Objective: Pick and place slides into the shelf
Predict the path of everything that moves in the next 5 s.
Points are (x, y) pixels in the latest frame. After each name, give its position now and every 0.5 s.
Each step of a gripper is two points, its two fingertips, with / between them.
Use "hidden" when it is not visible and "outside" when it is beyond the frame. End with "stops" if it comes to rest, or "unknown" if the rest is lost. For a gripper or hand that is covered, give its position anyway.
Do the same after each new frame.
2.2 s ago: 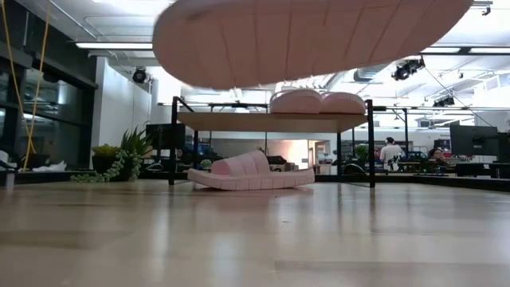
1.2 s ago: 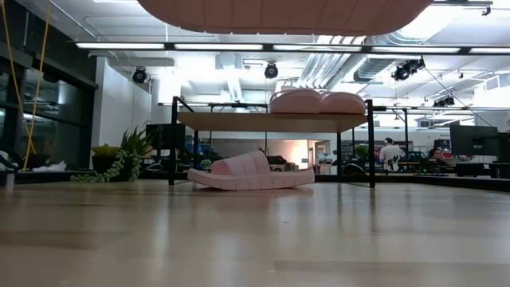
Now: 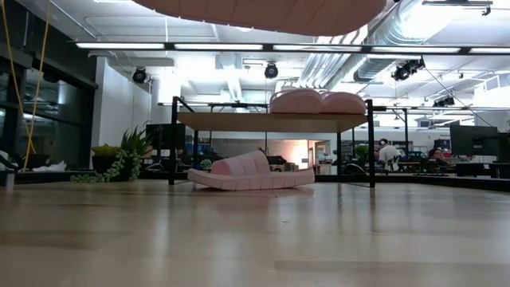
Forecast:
pink slide sandal: (258, 6) (254, 4) (247, 4) (244, 3) (245, 3) (247, 2) (249, 2) (248, 5) (236, 16) (219, 17) (210, 14)
robot's right gripper: outside outside outside outside outside outside outside outside outside/(245, 6) outside/(284, 7) (287, 3)/(291, 10)

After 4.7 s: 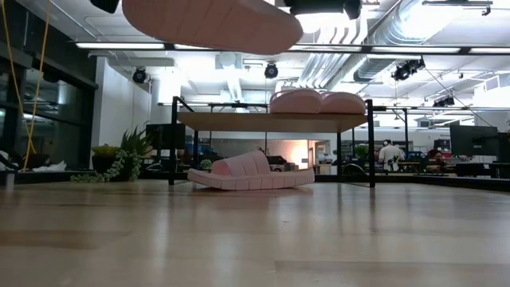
pink slide sandal: (212, 18) (209, 12) (207, 18) (222, 24) (228, 38) (230, 54) (227, 68) (231, 76) (236, 83) (238, 89) (240, 93)
robot's left gripper: outside outside outside outside/(221, 0) (223, 10)/(223, 10) (230, 38)/(230, 39) (231, 48)/(231, 48) (237, 63)/(237, 63) (238, 65)/(239, 65) stops
robot's right gripper: (287, 3)/(291, 11) outside/(292, 6) outside outside outside outside outside outside outside outside outside

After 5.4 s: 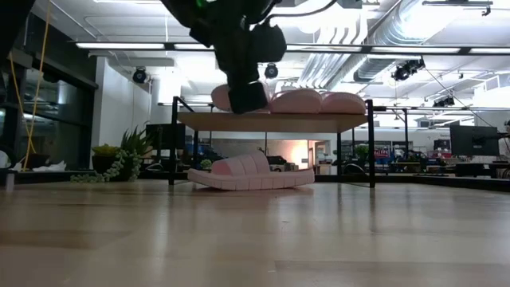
pink slide sandal: (241, 96) (245, 92) (249, 93) (250, 94) (251, 94) stops
pink slide sandal: (296, 101) (298, 99) (304, 100) stops
pink slide sandal: (340, 103) (342, 103) (348, 104) stops
robot's left gripper: (246, 76)/(246, 76) (252, 70)/(252, 71) (255, 69)/(255, 71) (255, 70)/(255, 70) (253, 69)/(254, 69) (258, 71)/(258, 72) (264, 72)/(267, 79) (261, 68)/(267, 82) (261, 65)/(266, 79) (265, 46)/(272, 60) (268, 41)/(274, 55)

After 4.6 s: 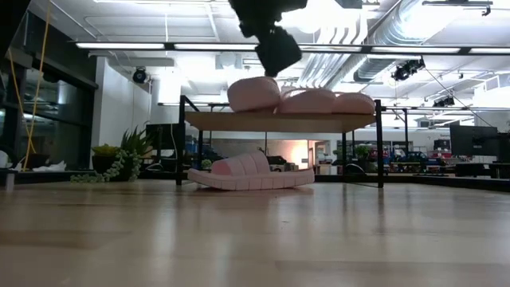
robot's left gripper: (269, 38)/(276, 52) (267, 43)/(273, 57) (266, 43)/(271, 58) (233, 44)/(238, 57) (213, 36)/(218, 48) (201, 22)/(206, 35) (182, 21)/(188, 34) (155, 4)/(163, 13) outside/(151, 2) stops
robot's right gripper: outside outside outside outside (290, 19)/(293, 27) (295, 50)/(297, 57) (277, 66)/(278, 74) (268, 74)/(269, 81) (267, 85)/(268, 93) (266, 86)/(267, 94) (264, 80)/(264, 89)

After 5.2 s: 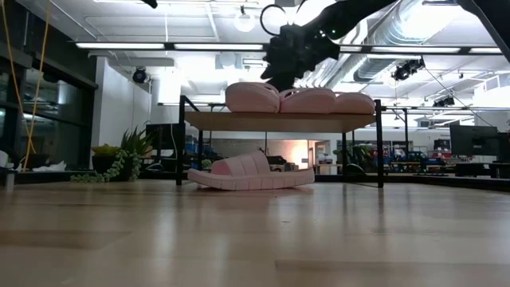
pink slide sandal: (253, 97) (252, 97) (244, 95) (236, 93) (231, 64) (226, 35) (221, 6) (226, 3) (224, 6) (224, 7) (219, 14)
robot's left gripper: outside/(152, 2) outside/(152, 2) outside/(152, 2) outside/(152, 2) outside/(152, 2) outside/(148, 6) (139, 3)/(148, 13) outside/(157, 13) outside/(172, 3) outside outside
robot's right gripper: (262, 78)/(262, 87) (260, 77)/(260, 87) (256, 87)/(256, 90) (240, 78)/(240, 78) (223, 59)/(223, 59) (210, 29)/(210, 29) outside outside outside outside outside

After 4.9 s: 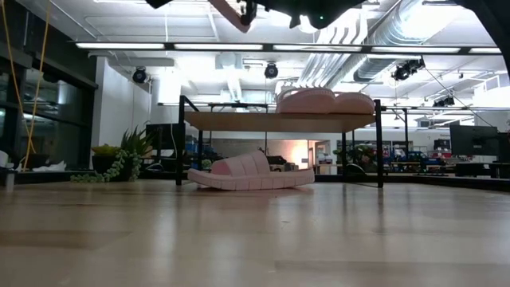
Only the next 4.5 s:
pink slide sandal: (225, 7) (214, 31) (228, 26) (231, 11) hidden hidden hidden hidden hidden hidden
robot's right gripper: outside (223, 24)/(223, 24) (246, 6)/(246, 6) outside outside outside outside outside outside outside

